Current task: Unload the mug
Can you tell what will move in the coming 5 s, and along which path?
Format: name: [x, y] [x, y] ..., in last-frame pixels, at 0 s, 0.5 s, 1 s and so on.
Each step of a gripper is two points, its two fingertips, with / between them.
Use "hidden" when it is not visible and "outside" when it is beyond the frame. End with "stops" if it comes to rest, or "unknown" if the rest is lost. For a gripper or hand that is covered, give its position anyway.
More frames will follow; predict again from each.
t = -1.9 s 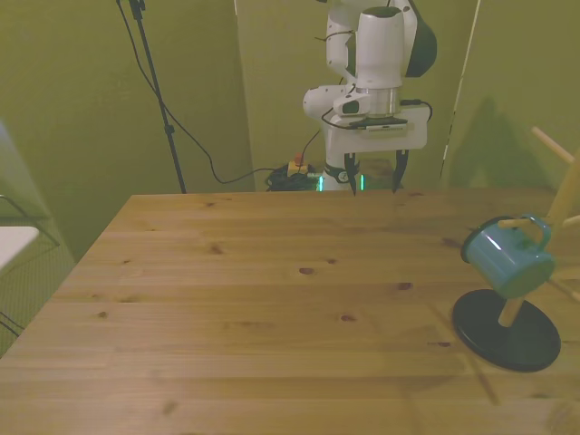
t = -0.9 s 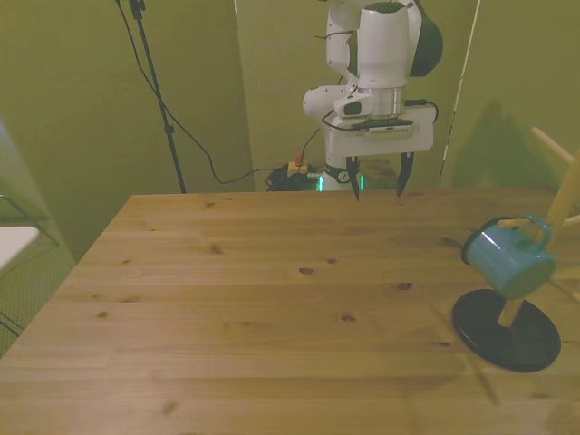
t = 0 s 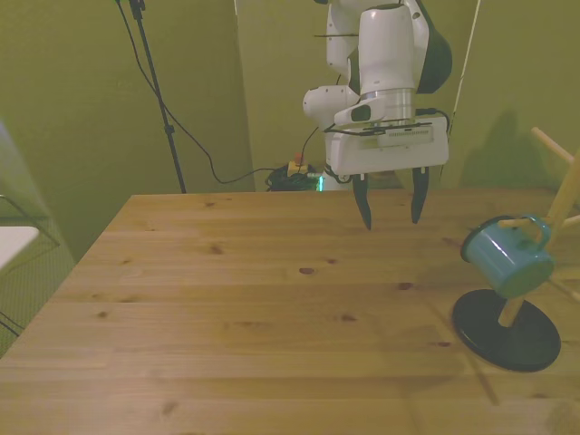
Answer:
blue enamel mug: [508, 256] [509, 256] [509, 256] [509, 256] [509, 256] [509, 255] [506, 251] [507, 251] [507, 249] [506, 246] [500, 239]
gripper: [373, 225]/[416, 220] [423, 229]/[466, 220] [439, 232]/[484, 224] [447, 242]/[493, 233] [450, 243]/[495, 233] [473, 258]/[514, 242] [472, 271]/[508, 253] [490, 272]/[512, 253] [496, 273]/[506, 262] [504, 267]/[506, 265] [510, 259]/[510, 259]

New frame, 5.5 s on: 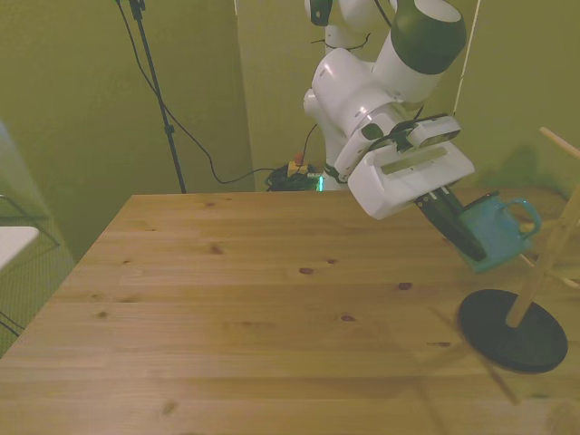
blue enamel mug: [493, 232] [466, 224] [439, 216] [416, 213] [404, 232] [405, 236] [404, 236] [414, 234] [406, 230] [399, 221] [389, 235]
gripper: [480, 253]/[480, 253] [456, 238]/[456, 238] [427, 228]/[427, 228] [399, 234]/[399, 234] [388, 247]/[388, 247] [391, 250]/[391, 250] [391, 248]/[391, 248] [398, 247]/[398, 247] [391, 239]/[391, 239] [382, 227]/[382, 227] [367, 238]/[367, 238]

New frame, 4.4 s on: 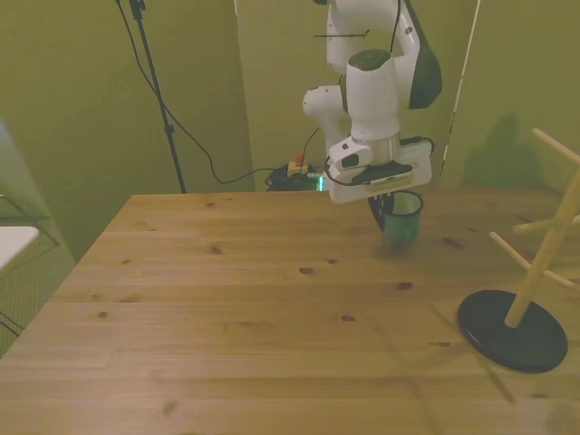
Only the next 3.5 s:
blue enamel mug: [401, 218] [391, 232] [382, 246] stops
gripper: [384, 226]/[384, 226] [369, 237]/[369, 237] [361, 251]/[361, 251] [357, 253]/[357, 253] [346, 255]/[363, 256] [336, 255]/[367, 257] [332, 249]/[371, 250] [333, 222]/[373, 222]

